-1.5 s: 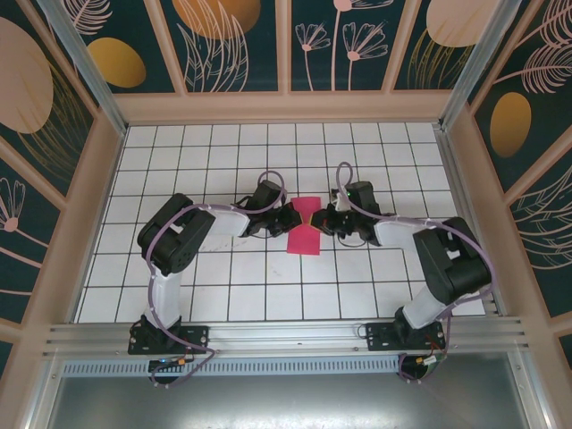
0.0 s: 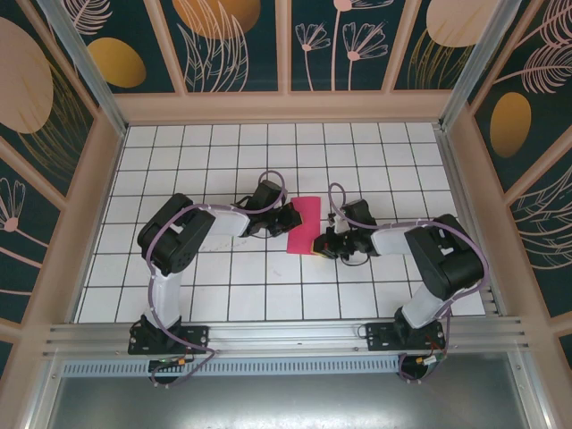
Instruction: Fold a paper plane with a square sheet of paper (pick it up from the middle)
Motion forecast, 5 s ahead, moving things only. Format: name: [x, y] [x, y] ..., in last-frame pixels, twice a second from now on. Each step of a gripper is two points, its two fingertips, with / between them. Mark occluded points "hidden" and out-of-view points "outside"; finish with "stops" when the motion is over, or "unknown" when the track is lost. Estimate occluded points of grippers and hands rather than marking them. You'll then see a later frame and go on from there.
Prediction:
robot's left gripper: [300, 223]/[301, 223] [300, 223]/[301, 223] [300, 223]/[301, 223] [300, 223]/[301, 223] [300, 223]/[300, 223] [300, 223]/[300, 222] [299, 222]/[300, 222] [299, 222]/[300, 222] [297, 217]/[302, 214] [289, 212]/[299, 207] [288, 215]/[297, 210]
robot's right gripper: [312, 250]/[312, 250] [313, 233]/[313, 233] [314, 213]/[314, 214] [315, 222]/[315, 222] [312, 210]/[312, 210] [314, 198]/[314, 198] [316, 200]/[316, 200] [315, 196]/[315, 196] [317, 190]/[321, 193] [312, 222]/[321, 227] [312, 223]/[320, 228]

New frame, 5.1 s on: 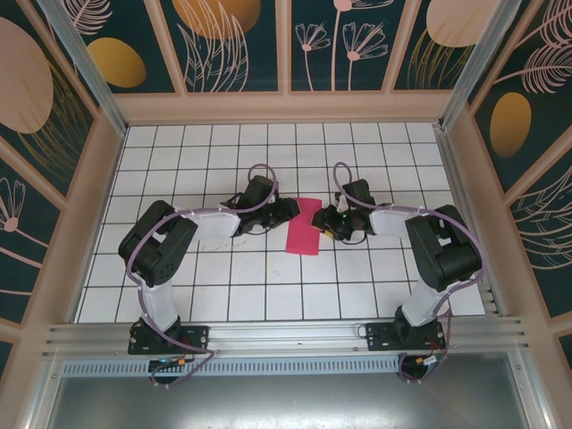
robot's left gripper: [288, 216]/[297, 211] [288, 218]/[298, 213] [288, 218]/[298, 213] [287, 219]/[298, 213] [280, 236]/[290, 229] [283, 240]/[292, 233] [284, 241]/[293, 235] [286, 242]/[295, 236] [291, 237]/[299, 232] [292, 225]/[300, 220] [297, 218]/[299, 217]

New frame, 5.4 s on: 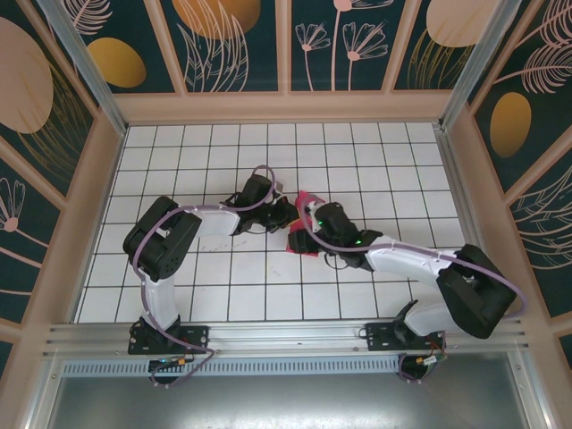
red folded paper: [306, 224] [307, 224] [306, 224] [304, 224] [295, 225] stops
robot's left gripper: [299, 218]/[300, 217] [299, 218]/[300, 217] [299, 218]/[300, 217] [299, 218]/[300, 217] [268, 207]/[277, 199] [269, 223]/[270, 223] [275, 234]/[276, 233] stops
robot's right gripper: [291, 238]/[307, 235] [288, 246]/[305, 238] [298, 238]/[304, 236] [301, 236]/[301, 235] [289, 233]/[289, 233] [284, 230]/[284, 230] [283, 231]/[283, 231] [298, 233]/[298, 233] stops

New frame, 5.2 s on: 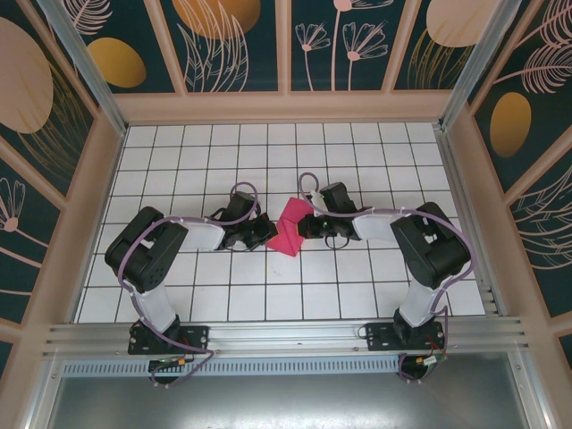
robot's left gripper: [276, 234]/[276, 234] [276, 234]/[276, 234] [276, 234]/[276, 234] [276, 234]/[276, 234] [276, 234]/[276, 234] [276, 234]/[276, 234] [276, 234]/[277, 233] [276, 234]/[276, 233] [274, 231]/[276, 229] [284, 214]/[285, 213] [285, 220]/[286, 219]

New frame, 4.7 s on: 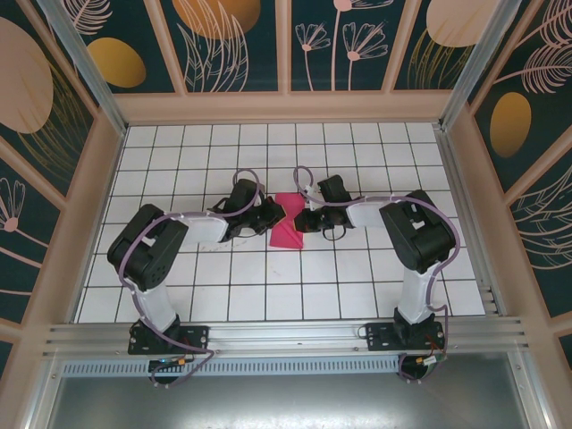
robot's right gripper: [295, 226]/[295, 226] [295, 226]/[295, 226] [292, 223]/[297, 223] [301, 219]/[307, 220] [285, 232]/[285, 232] [290, 238]/[290, 238] [292, 240]/[293, 240] [291, 240]/[292, 240] [295, 245]/[295, 246] [296, 248]/[296, 249] [303, 254]/[303, 254]

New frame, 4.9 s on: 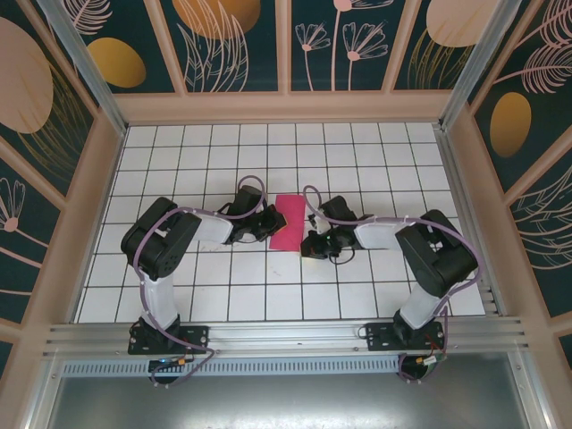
robot's left gripper: [285, 225]/[285, 224] [285, 225]/[285, 224] [285, 225]/[285, 224] [284, 224]/[287, 222] [292, 223]/[293, 222] [282, 220]/[284, 219] [274, 215]/[276, 214] [274, 197]/[276, 196] [286, 223]/[287, 222] stops
robot's right gripper: [302, 254]/[302, 254] [299, 219]/[300, 220] [289, 241]/[290, 241] [292, 244]/[292, 244] [292, 243]/[292, 243] [292, 243]/[292, 243] [292, 243]/[292, 243] [292, 243]/[292, 243] [292, 243]/[292, 243] [287, 231]/[287, 231] [288, 237]/[288, 237]

